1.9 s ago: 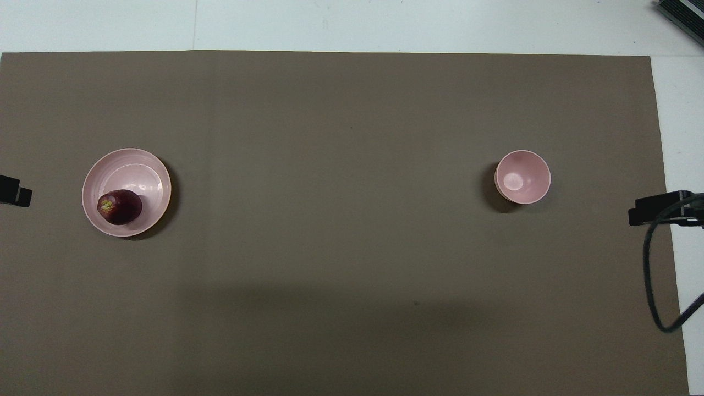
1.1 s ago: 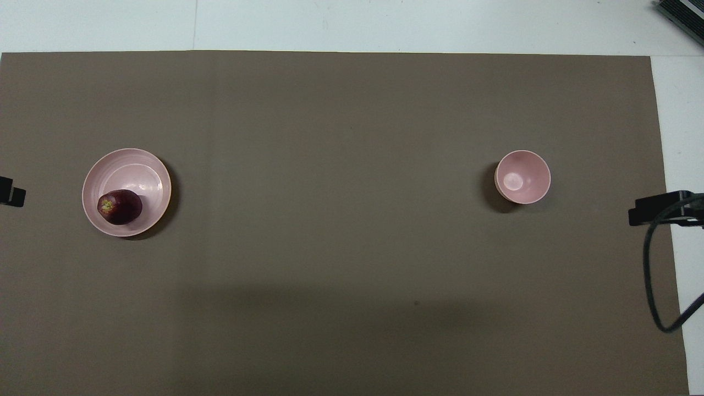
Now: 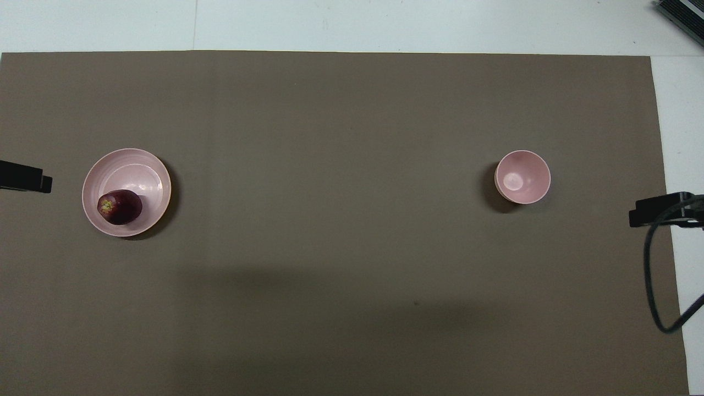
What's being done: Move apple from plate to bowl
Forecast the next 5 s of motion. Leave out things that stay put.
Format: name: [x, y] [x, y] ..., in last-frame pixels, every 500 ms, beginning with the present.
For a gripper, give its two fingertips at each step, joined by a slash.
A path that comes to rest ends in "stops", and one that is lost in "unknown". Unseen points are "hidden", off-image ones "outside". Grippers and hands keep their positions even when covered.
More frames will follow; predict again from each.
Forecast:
dark red apple: [120, 207] [120, 207] [120, 207] [120, 207] [119, 207] [116, 189] [165, 178] [243, 176] [290, 170] [324, 174] [345, 177]
robot's left gripper: [46, 184]/outside [104, 188]/[53, 185] [122, 195]/[78, 193] [134, 200]/[94, 198] [131, 202]/[101, 201] [117, 181]/[86, 179] [178, 170]/[152, 172] [250, 167]/[230, 174] [295, 160]/[274, 165] [333, 167]/[313, 172] [355, 168]/[332, 173]
robot's right gripper: [702, 223]/[635, 219] [702, 223]/[635, 219] [701, 225]/[634, 221] [701, 226]/[634, 222] [701, 226]/[634, 222] [701, 226]/[634, 222] [701, 226]/[634, 222] [699, 226]/[632, 222] [634, 203]/[580, 199] [549, 197]/[511, 172] [487, 191]/[465, 147]

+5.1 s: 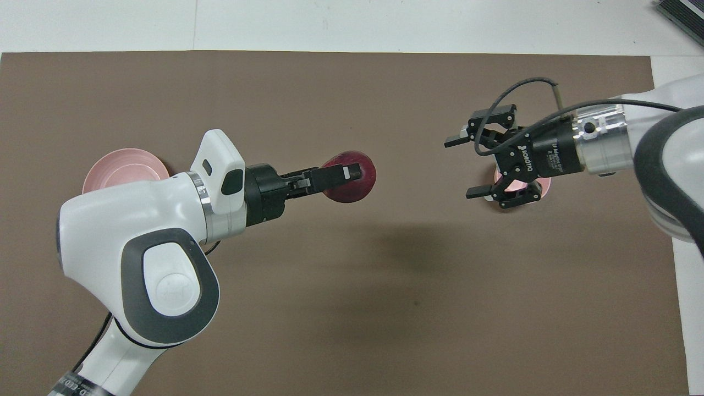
dark red apple: [349, 177] [352, 179] [354, 180] [354, 180] [354, 181] [356, 182] [370, 178] [384, 174] [440, 177] [499, 173] [524, 179]
robot's left gripper: [356, 168]/[333, 173] [359, 171]/[336, 176] [361, 171]/[337, 176] [361, 171]/[337, 177] [361, 172]/[338, 177] [360, 173]/[337, 178] [360, 173]/[337, 178] [356, 169]/[324, 176] [324, 159]/[291, 164] [288, 174]/[247, 176] [214, 183]/[169, 182]
robot's right gripper: [467, 191]/[447, 145] [393, 197]/[373, 149] [389, 197]/[373, 145] [370, 207]/[353, 154] [363, 209]/[345, 157] [359, 204]/[344, 161] [359, 203]/[344, 161] [384, 195]/[371, 154] [452, 191]/[430, 162] [513, 176]/[482, 163] [536, 180]/[505, 174]

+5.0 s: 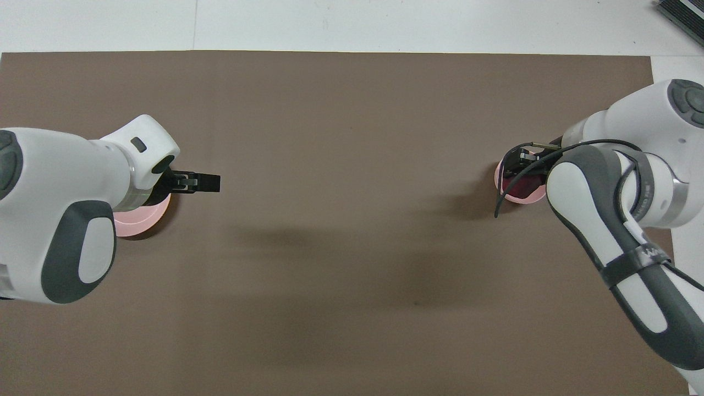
robot's left gripper: [216, 183]/[170, 182] [177, 175]/[128, 173] [165, 169]/[117, 167] [153, 161]/[102, 158] [82, 141]/[19, 140] [58, 166]/outside [49, 182]/outside [43, 182]/outside stops
robot's right gripper: [536, 180]/[505, 174] [547, 187]/[517, 182] [542, 188]/[513, 184] [549, 180]/[512, 175] [571, 159]/[530, 155] [593, 178]/[542, 170] [654, 199]/[593, 190] outside/[636, 220] outside/[655, 223] outside/[664, 225] outside/[663, 225]

